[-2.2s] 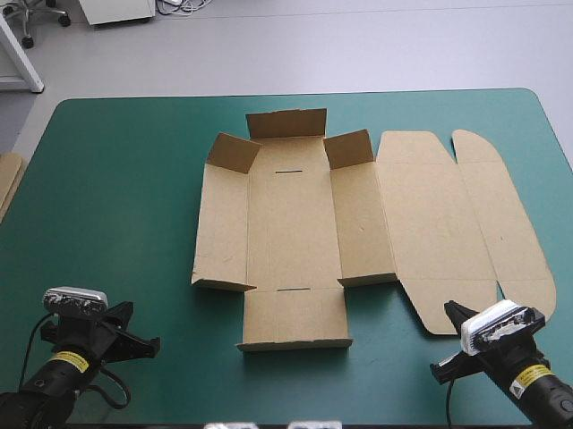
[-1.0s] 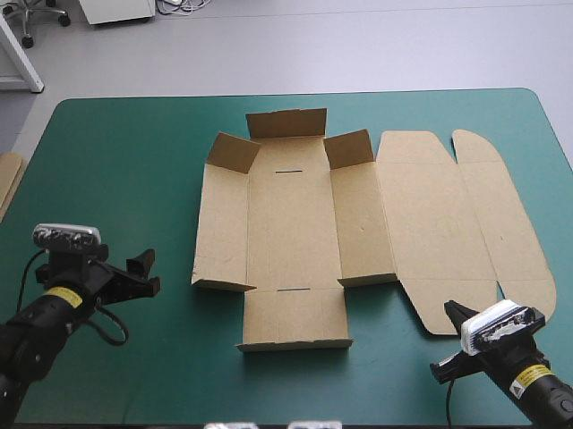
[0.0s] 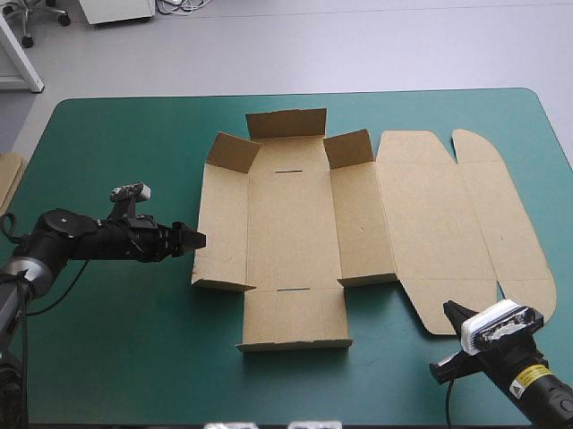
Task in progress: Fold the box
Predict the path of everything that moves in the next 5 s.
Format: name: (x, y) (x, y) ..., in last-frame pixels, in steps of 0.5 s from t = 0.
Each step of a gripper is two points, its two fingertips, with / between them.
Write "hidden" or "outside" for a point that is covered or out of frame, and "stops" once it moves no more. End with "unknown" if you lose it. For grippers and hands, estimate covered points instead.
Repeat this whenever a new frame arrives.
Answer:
brown cardboard box: (367, 231) (368, 231) (369, 232) (374, 242) (379, 251) (371, 262) (313, 277) (330, 287) (324, 295) (318, 302) (318, 300)
left gripper: (205, 240)/(186, 247) (225, 246)/(208, 251) (241, 249)/(226, 252) (239, 234)/(227, 237) (237, 220)/(229, 223) (231, 204)/(227, 207) (223, 177)/(221, 187) (259, 138)/(264, 175) (249, 163)/(265, 184) (239, 187)/(267, 194) (236, 188)/(266, 193)
right gripper: (444, 306)/(449, 302) (444, 306)/(449, 302) (444, 306)/(449, 302) (444, 306)/(449, 302) (444, 306)/(449, 302) (444, 306)/(449, 302) (450, 301)/(456, 298) (476, 278)/(482, 274) (471, 246)/(476, 242) (467, 214)/(471, 210) (445, 152)/(448, 147)

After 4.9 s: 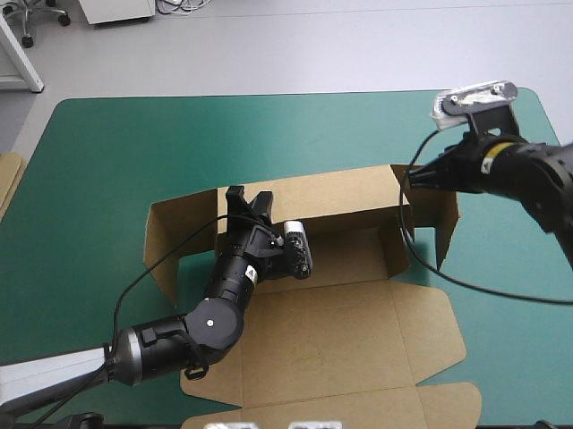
brown cardboard box: (318, 300) (318, 300) (317, 299) (317, 299) (315, 300) (314, 301) (314, 302) (311, 303) (310, 302) (310, 298) (293, 300)
left gripper: (236, 188)/(266, 193) (236, 188)/(266, 193) (239, 191)/(265, 197) (236, 190)/(262, 197) (236, 190)/(262, 197) (236, 190)/(262, 197) (236, 190)/(262, 197) (236, 190)/(261, 196) (234, 190)/(259, 195) (232, 190)/(257, 195) (226, 189)/(251, 193)
right gripper: (445, 156)/(448, 152) (445, 128)/(448, 123) (436, 134)/(438, 130) (424, 151)/(426, 146) (418, 181)/(419, 177) (409, 220)/(410, 215) (399, 240)/(399, 235) (389, 255)/(388, 250) (379, 253)/(379, 247) (370, 238)/(369, 233) (365, 239)/(365, 233)

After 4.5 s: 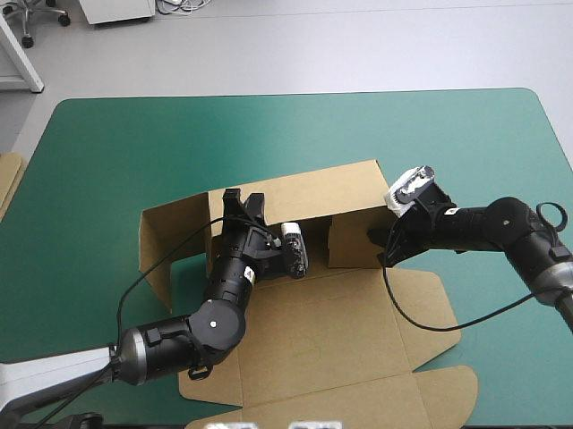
brown cardboard box: (310, 298) (292, 301) (277, 304) (272, 312) (265, 309) (252, 303) (272, 302) (293, 302) (302, 300) (309, 299) (319, 293)
left gripper: (232, 189)/(257, 195) (226, 189)/(251, 193) (222, 188)/(246, 191) (228, 188)/(252, 192) (228, 182)/(254, 187) (227, 173)/(257, 178) (242, 182)/(272, 182) (257, 192)/(288, 187) (235, 187)/(269, 187) (189, 155)/(190, 168) (114, 140)/(110, 161)
right gripper: (370, 238)/(369, 232) (365, 239)/(364, 233) (359, 244)/(359, 238) (351, 268)/(351, 263) (351, 262)/(352, 257) (355, 252)/(356, 246) (358, 239)/(361, 234) (361, 227)/(367, 221) (365, 224)/(373, 218) (380, 218)/(393, 212) (386, 198)/(400, 193)

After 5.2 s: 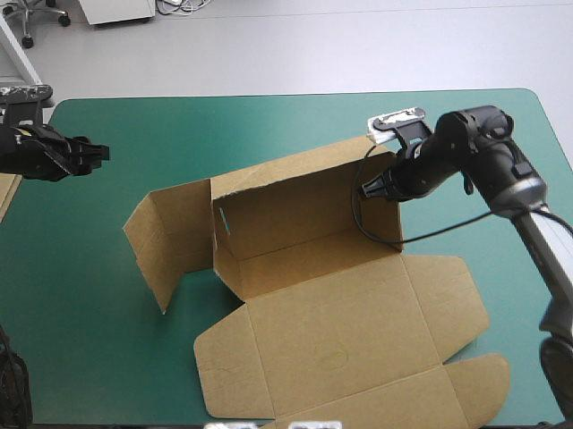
brown cardboard box: (321, 290) (312, 241) (317, 243) (320, 248) (320, 256) (320, 258) (320, 258) (324, 255) (322, 257) (316, 248) (312, 258)
right gripper: (383, 187)/(397, 182) (387, 159)/(396, 156) (375, 156)/(388, 153) (370, 155)/(386, 154) (377, 166)/(397, 167) (379, 189)/(402, 188) (379, 195)/(403, 192) (388, 190)/(404, 186) (387, 178)/(398, 175) (385, 162)/(396, 160) (376, 170)/(395, 168)

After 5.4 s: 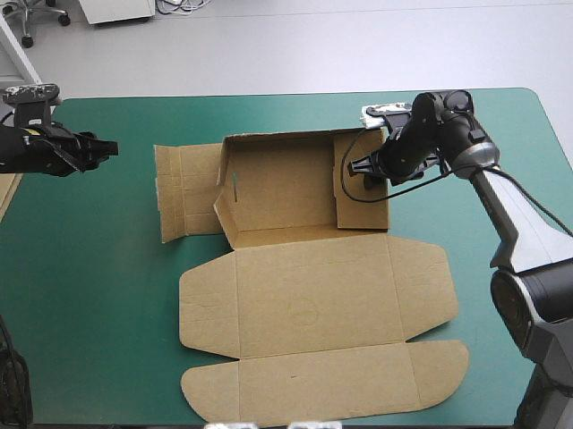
brown cardboard box: (312, 273) (312, 274) (312, 274) (312, 273) (315, 266) (319, 259) (319, 262) (319, 277) (325, 285) stops
right gripper: (367, 185)/(394, 182) (371, 167)/(384, 170) (388, 166)/(393, 195) (381, 183)/(389, 210) (384, 184)/(393, 199) (387, 185)/(398, 188) (386, 191)/(397, 188) (381, 204)/(394, 202) (384, 217)/(400, 211) (369, 177)/(380, 174) (364, 196)/(397, 189)

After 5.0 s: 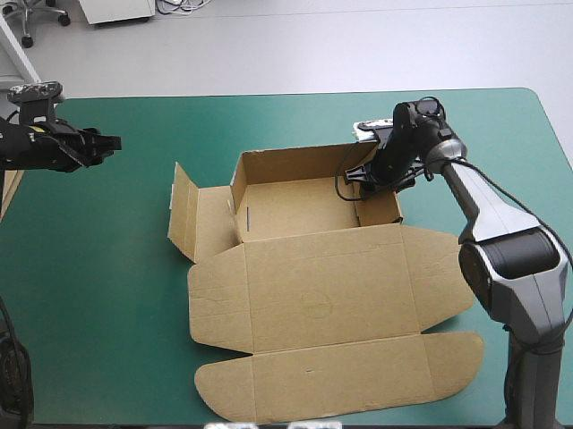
brown cardboard box: (326, 283) (327, 257) (322, 186) (309, 170) (307, 168) (318, 175) (326, 188) (333, 201) (332, 215) (314, 232) (297, 248)
left gripper: (96, 131)/(98, 160) (92, 132)/(94, 161) (83, 135)/(85, 164) (136, 132)/(134, 151) (159, 103)/(159, 118) (181, 97)/(181, 107) (206, 99)/(206, 107) (231, 101)/(231, 107) (243, 111)/(241, 116) (232, 134)/(225, 138) (221, 158)/(208, 161)
right gripper: (364, 196)/(397, 189) (383, 167)/(401, 160) (407, 100)/(421, 97) (427, 66)/(441, 68) (426, 66)/(440, 67) (418, 77)/(432, 78) (411, 90)/(425, 90) (404, 103)/(418, 102) (393, 118)/(407, 116) (375, 136)/(389, 134) (357, 155)/(370, 152)

